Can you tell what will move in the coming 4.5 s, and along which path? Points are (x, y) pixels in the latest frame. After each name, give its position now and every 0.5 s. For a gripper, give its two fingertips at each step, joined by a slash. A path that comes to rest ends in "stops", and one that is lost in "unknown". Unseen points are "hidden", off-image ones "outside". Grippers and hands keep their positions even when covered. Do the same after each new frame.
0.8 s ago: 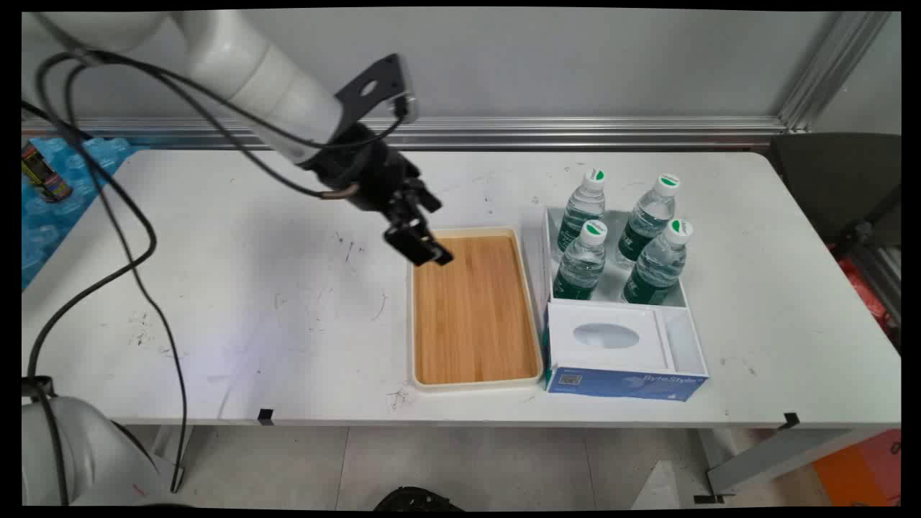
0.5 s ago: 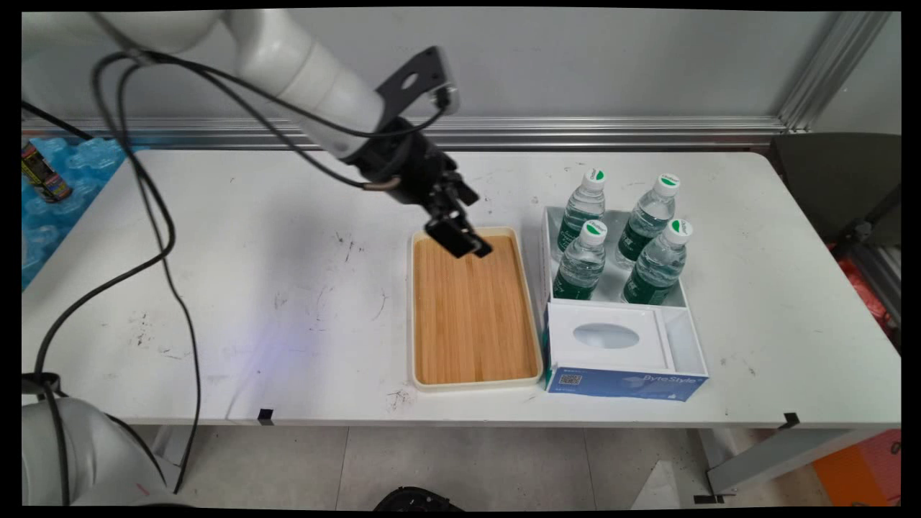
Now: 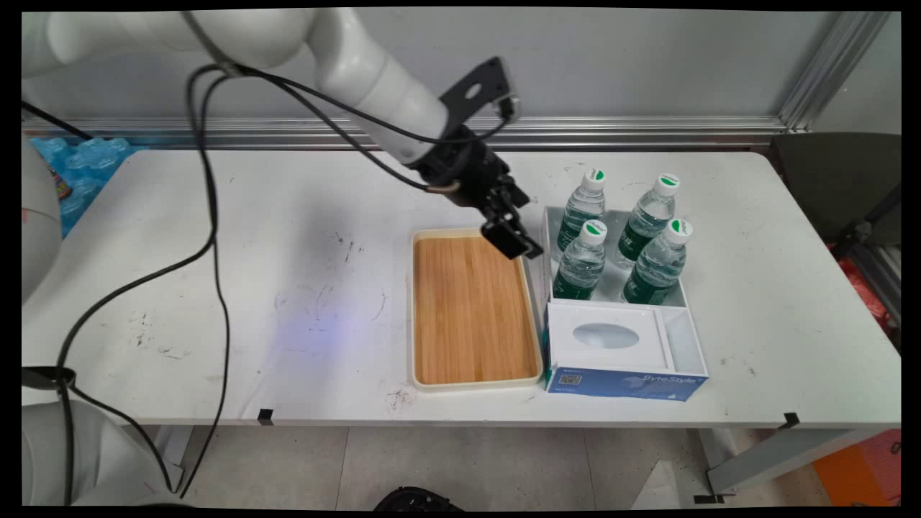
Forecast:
clear water bottle with green label: (580, 268) (580, 268) (580, 268) (581, 264) (568, 252) (534, 230) (500, 209) (474, 198) (461, 201) (477, 211)
black robot gripper: (535, 252)/(524, 200) (564, 267)/(554, 217) (585, 281)/(577, 235) (590, 282)/(583, 245) (578, 268)/(573, 240) (545, 245)/(540, 216) (511, 221)/(507, 192) (486, 209)/(481, 181) (473, 211)/(468, 184) (489, 219)/(484, 193)

